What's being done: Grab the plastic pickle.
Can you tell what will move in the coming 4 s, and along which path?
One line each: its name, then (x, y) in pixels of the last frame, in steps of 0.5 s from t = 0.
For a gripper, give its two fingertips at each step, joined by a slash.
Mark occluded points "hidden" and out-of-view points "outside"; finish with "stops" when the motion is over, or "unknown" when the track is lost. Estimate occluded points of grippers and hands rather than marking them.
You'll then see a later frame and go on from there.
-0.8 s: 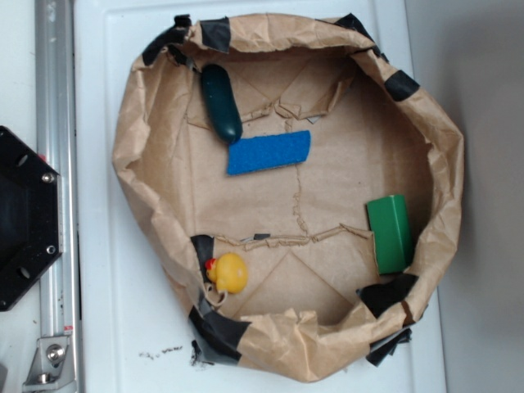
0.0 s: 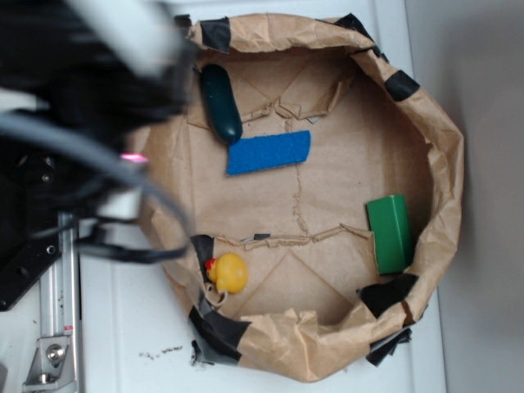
black robot gripper: (70, 135)/(135, 106) (186, 132)/(258, 110) (200, 128)/(268, 108) (191, 112)/(254, 93) (195, 107)/(247, 93) (202, 108)/(240, 98) (206, 109)/(236, 101) (225, 97)/(258, 94) (262, 119)/(299, 125)

